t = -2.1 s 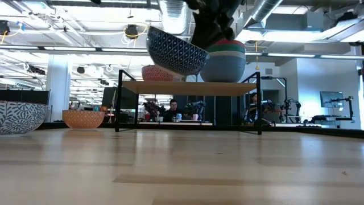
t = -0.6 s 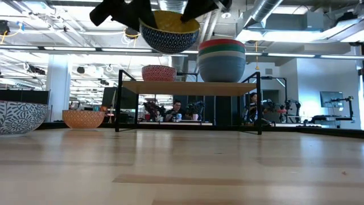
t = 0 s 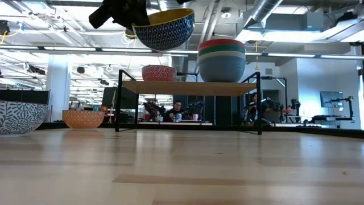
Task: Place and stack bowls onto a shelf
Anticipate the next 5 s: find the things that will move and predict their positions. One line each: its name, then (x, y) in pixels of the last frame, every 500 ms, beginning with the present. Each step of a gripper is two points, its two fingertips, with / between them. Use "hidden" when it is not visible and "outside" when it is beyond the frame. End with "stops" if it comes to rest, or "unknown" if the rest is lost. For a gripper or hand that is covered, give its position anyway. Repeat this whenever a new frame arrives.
navy patterned bowl with yellow interior: (164, 30) (157, 34) (150, 39) (154, 60) (158, 69) stops
robot's left gripper: (152, 35)/(153, 35) (142, 24)/(142, 24) (137, 42)/(138, 42) (142, 64)/(143, 64) (148, 70)/(150, 69) (147, 61)/(154, 57) (150, 55)/(157, 51) (152, 53)/(159, 50) (154, 62)/(161, 59) (149, 41)/(156, 38) (147, 21)/(155, 17)
robot's right gripper: (177, 2)/(178, 3) outside outside (191, 3)/(195, 12) (192, 7)/(196, 15) (196, 13)/(200, 21) (192, 3)/(195, 12) outside/(191, 4) outside/(191, 3) outside/(191, 0) outside

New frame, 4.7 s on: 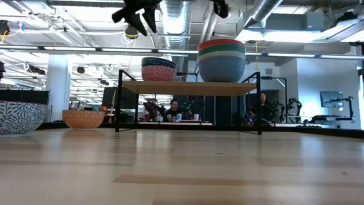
white floral bowl with red interior: (13, 118) (13, 118) (13, 118) (13, 118) (13, 118) (13, 118) (13, 118) (11, 118) (13, 118) (16, 118) (20, 116)
robot's left gripper: (147, 35)/(155, 33) (135, 15)/(144, 12) outside outside (50, 44)/(49, 32) (36, 44)/(39, 34) (28, 47)/(34, 40) (32, 46)/(40, 39) (21, 58)/(31, 53) (14, 69)/(21, 66) (14, 77)/(18, 75)
robot's right gripper: outside outside outside outside (182, 20)/(190, 34) (102, 50)/(112, 65) (37, 69)/(53, 86) (21, 100)/(42, 121) (35, 84)/(50, 106) (44, 103)/(61, 121) (46, 109)/(63, 127)

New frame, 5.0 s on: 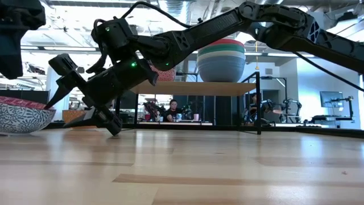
white floral bowl with red interior: (20, 116) (28, 111) (23, 113) (19, 117) (22, 117) (24, 115) (35, 112) (47, 93) (59, 64) (76, 42) (95, 25)
robot's left gripper: (14, 77)/(18, 75) (18, 61)/(22, 60) (13, 64)/(16, 63) (16, 62)/(19, 61) (3, 63)/(7, 62) (1, 63)/(5, 62) (1, 63)/(5, 62) (32, 59)/(40, 56) (43, 59)/(52, 54) (44, 56)/(45, 56) (72, 25)/(73, 25)
robot's right gripper: (46, 109)/(63, 127) (45, 114)/(61, 129) (74, 96)/(87, 106) (59, 72)/(73, 87) (48, 98)/(63, 115) (49, 108)/(63, 123) (60, 120)/(61, 122) (86, 100)/(88, 101) (92, 54)/(93, 55) (86, 37)/(89, 40) outside/(134, 10)

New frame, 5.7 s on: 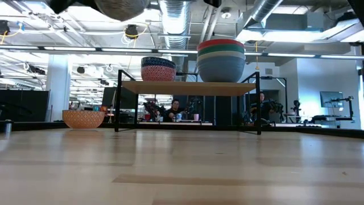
white floral bowl with red interior: (121, 1) (140, 18) (159, 35) (158, 55) (159, 62) stops
robot's left gripper: (115, 13)/(115, 13) (139, 35)/(139, 35) (149, 42)/(149, 42) (150, 56)/(150, 56) (149, 65)/(151, 64) (148, 40)/(156, 36) (142, 16)/(151, 10) (112, 7)/outside outside (82, 28)/(83, 14) (69, 56)/(77, 48)
robot's right gripper: outside outside outside outside/(224, 5) outside/(221, 8) outside/(210, 7) outside outside (150, 17)/(158, 27) (117, 51)/(125, 57) (102, 65)/(107, 65)

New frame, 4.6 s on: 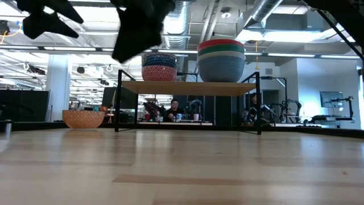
robot's left gripper: (80, 33)/(83, 20) (62, 63)/(72, 57) (63, 81)/(70, 82) (71, 91)/(76, 92) (73, 107)/(77, 109) (75, 110)/(77, 113) (76, 111)/(76, 113) (73, 112)/(75, 113) (74, 112)/(73, 113) (75, 112)/(74, 113) (77, 106)/(77, 108)
robot's right gripper: (111, 55)/(118, 60) (99, 66)/(105, 65) (113, 71)/(117, 70) (124, 73)/(126, 72) (136, 76)/(137, 75) (136, 77)/(137, 76) (137, 78)/(139, 77) (134, 76)/(137, 77) (128, 72)/(132, 74) (124, 69)/(129, 72) (130, 73)/(135, 76)

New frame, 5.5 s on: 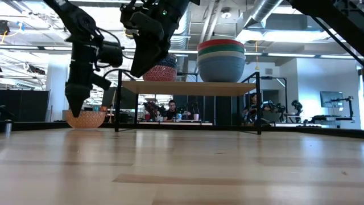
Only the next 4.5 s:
orange patterned bowl with teal interior: (85, 120) (69, 116) (60, 106) (56, 91) (57, 96) (58, 120) (111, 121) (134, 122) (127, 120) (127, 120)
robot's left gripper: (78, 112)/(76, 116) (71, 117)/(71, 117) (61, 105)/(61, 105) (60, 83)/(60, 83) (43, 81)/(43, 81) (30, 117)/(29, 117) (95, 119)/(95, 119) (113, 125)/(113, 125) (105, 127)/(102, 127) (107, 126)/(101, 127)
robot's right gripper: (132, 74)/(137, 77) (133, 75)/(137, 77) (132, 73)/(137, 76) (144, 60)/(151, 65) (169, 9)/(178, 20) (193, 33)/(199, 39) (216, 82)/(219, 89) (184, 83)/(189, 92) (171, 89)/(175, 98) (166, 90)/(170, 99)

